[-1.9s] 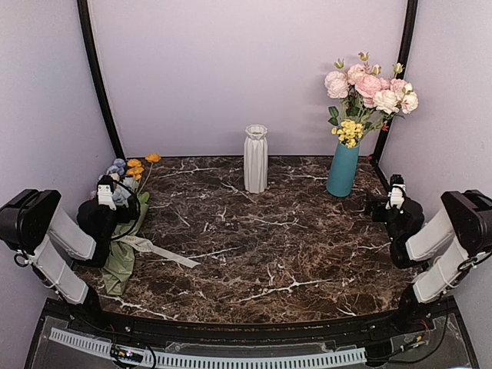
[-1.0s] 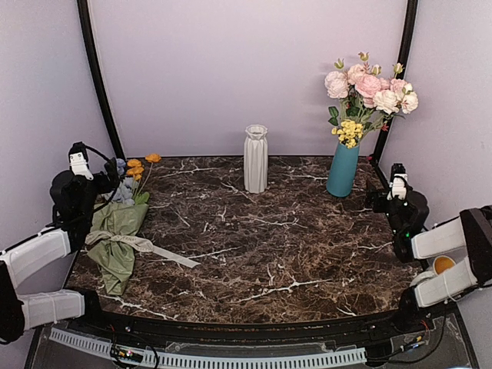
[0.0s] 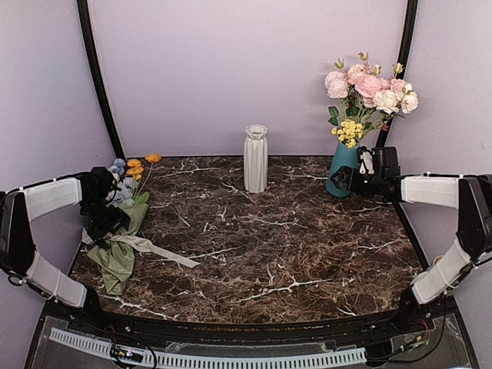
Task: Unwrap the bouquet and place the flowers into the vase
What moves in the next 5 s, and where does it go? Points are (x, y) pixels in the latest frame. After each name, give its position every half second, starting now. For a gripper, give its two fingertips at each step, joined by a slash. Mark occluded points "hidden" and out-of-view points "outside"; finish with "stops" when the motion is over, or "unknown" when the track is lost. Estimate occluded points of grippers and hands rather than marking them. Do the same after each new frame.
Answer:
flower bouquet in green wrapping paper: (121, 224) (136, 212) (171, 203) (170, 203) (170, 203) (170, 203) (170, 203) (172, 204) (174, 203) (176, 204) (181, 208)
cream ribbon: (135, 244) (148, 238) (175, 227) (175, 227) (175, 227) (176, 227) (176, 226) (175, 223) (174, 219) (178, 219) (187, 225)
robot's left gripper: (109, 246)/(126, 229) (143, 232)/(148, 229) (164, 221)/(188, 213) (131, 216)/(155, 206) (110, 226)/(121, 209) (128, 229)/(130, 217) (142, 222)/(142, 221) (161, 216)/(162, 215) (172, 198)/(173, 198) (151, 191)/(152, 191) (136, 192)/(136, 191)
robot's right gripper: (332, 178)/(353, 185) (315, 177)/(336, 182) (264, 194)/(286, 191) (205, 214)/(226, 201) (186, 221)/(204, 204) (195, 216)/(210, 201) (184, 234)/(197, 213) (179, 248)/(190, 224) (183, 248)/(191, 231) (198, 242)/(198, 242) (233, 245)/(233, 245)

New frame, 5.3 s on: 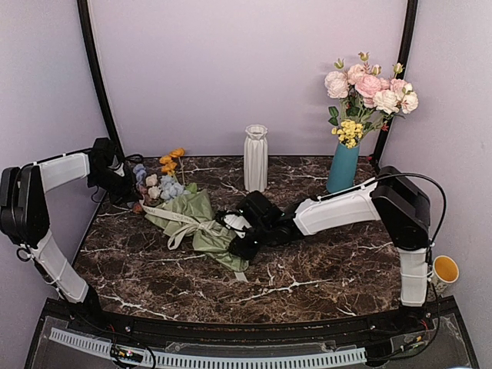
flower bouquet in green wrapping paper: (184, 211) (183, 209) (183, 210) (183, 211) (183, 212) (182, 214) (200, 211) (212, 205) (196, 201) stops
cream ribbon: (192, 228) (192, 226) (192, 227) (191, 228) (190, 229) (188, 231) (196, 221) (205, 217) (188, 220) stops
robot's left gripper: (141, 198)/(142, 198) (147, 202)/(147, 202) (147, 202)/(147, 202) (147, 203)/(147, 203) (148, 204)/(148, 204) (147, 205)/(147, 205) (109, 163)/(109, 163) (104, 147)/(105, 146) (101, 180)/(123, 165) (150, 197)/(168, 189) (173, 229)/(189, 223)
robot's right gripper: (231, 250)/(239, 240) (224, 231)/(243, 223) (219, 214)/(237, 212) (217, 239)/(234, 233) (219, 246)/(235, 239) (223, 249)/(224, 248) (246, 239)/(247, 239) (263, 240)/(263, 240) (217, 233)/(224, 229) (216, 237)/(230, 226) (231, 224)/(246, 212)

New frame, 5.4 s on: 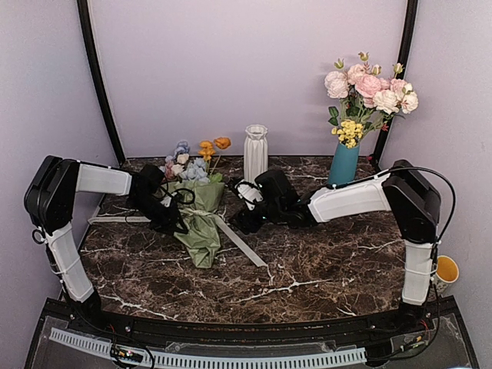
flower bouquet in green wrapping paper: (194, 201) (187, 202) (184, 203) (183, 203) stops
cream ribbon: (188, 220) (182, 220) (180, 221) (179, 221) (178, 221) (183, 216) (186, 207) (204, 200) (198, 202) (182, 203) (179, 204)
robot's left gripper: (182, 233)/(186, 232) (158, 229)/(167, 229) (160, 235)/(178, 232) (167, 243)/(175, 242) (169, 244)/(175, 243) (166, 244)/(170, 243) (163, 243)/(167, 243) (161, 240)/(165, 240) (155, 230)/(169, 230) (158, 182)/(173, 183) (171, 169)/(178, 179)
robot's right gripper: (230, 221)/(244, 208) (211, 227)/(221, 211) (201, 229)/(208, 216) (203, 232)/(208, 223) (203, 226)/(203, 225) (210, 208)/(210, 208) (225, 173)/(226, 173) (270, 152)/(270, 152) (263, 152)/(263, 151) (190, 156)/(190, 156) (186, 161)/(186, 160)

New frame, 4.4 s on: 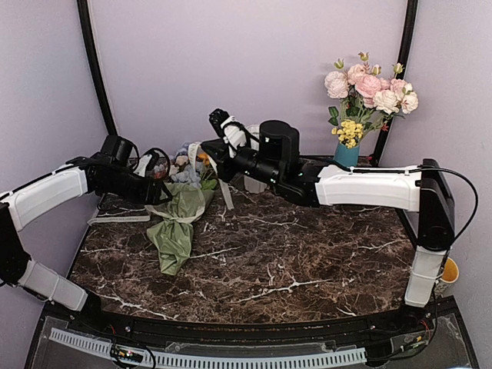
cream ribbon: (183, 203) (179, 204) (178, 204) (177, 203) (163, 203) (146, 211) (139, 218) (138, 219) (138, 219) (138, 221) (139, 223)
robot's left gripper: (156, 198)/(172, 198) (169, 169)/(177, 177) (173, 173)/(177, 187) (181, 170)/(182, 171) (150, 153)/(151, 153) (91, 169)/(91, 170) (87, 185)/(115, 180) (156, 197)/(174, 197) (185, 224)/(201, 227) (177, 237)/(188, 240) (184, 244)/(185, 244)
robot's right gripper: (203, 146)/(203, 146) (186, 163)/(186, 163) (187, 159)/(187, 159) (186, 160)/(186, 159) (181, 165)/(197, 147) (186, 186)/(199, 169) (193, 213)/(201, 203) (209, 202)/(218, 195) (215, 198)/(225, 194) (208, 204)/(216, 201) (198, 211)/(208, 210)

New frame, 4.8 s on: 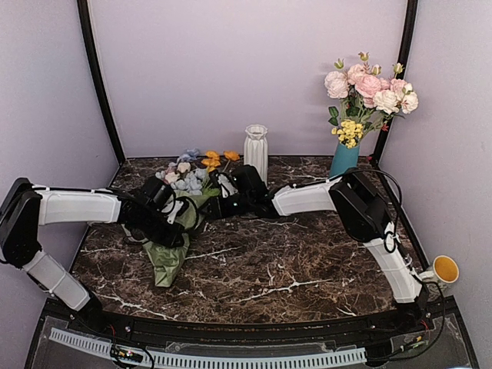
flower bouquet in green wrapping paper: (180, 213) (182, 216) (183, 216) (187, 212) (188, 211) (189, 210) (191, 209) (190, 209) (189, 207) (189, 200) (191, 203)
robot's left gripper: (182, 243)/(183, 243) (187, 245)/(188, 245) (189, 244)/(189, 245) (193, 239)/(193, 239) (195, 237)/(195, 237) (196, 233)/(196, 233) (198, 234)/(199, 234) (198, 234)/(198, 235) (191, 234)/(192, 235) (178, 226)/(179, 227) (172, 237)/(182, 241)
robot's right gripper: (200, 210)/(209, 209) (195, 210)/(201, 210) (203, 216)/(215, 218) (202, 202)/(214, 206) (199, 207)/(209, 212) (208, 215)/(220, 219) (199, 202)/(208, 206) (203, 208)/(205, 208) (210, 205)/(210, 205) (208, 195)/(208, 196) (218, 202)/(223, 204)

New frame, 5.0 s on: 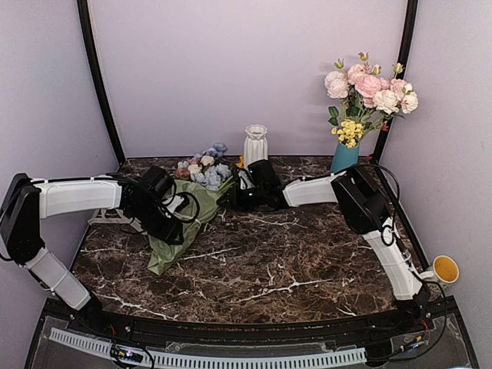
cream ribbon: (140, 219) (140, 219) (140, 219) (146, 220) (155, 220) (165, 221) (169, 220) (169, 219) (169, 219) (173, 222) (180, 228)
robot's left gripper: (171, 237)/(182, 242) (159, 224)/(179, 225) (154, 227)/(171, 222) (159, 238)/(173, 234) (162, 238)/(173, 235) (164, 239)/(169, 238) stops
robot's right gripper: (218, 203)/(224, 204) (217, 195)/(228, 193) (190, 218)/(198, 208) (192, 220)/(196, 214) (193, 221)/(194, 218) (211, 226)/(211, 226) (235, 247)/(239, 242) (194, 208)/(206, 194) (193, 223)/(195, 221) (214, 215)/(214, 215) (245, 243)/(254, 235)

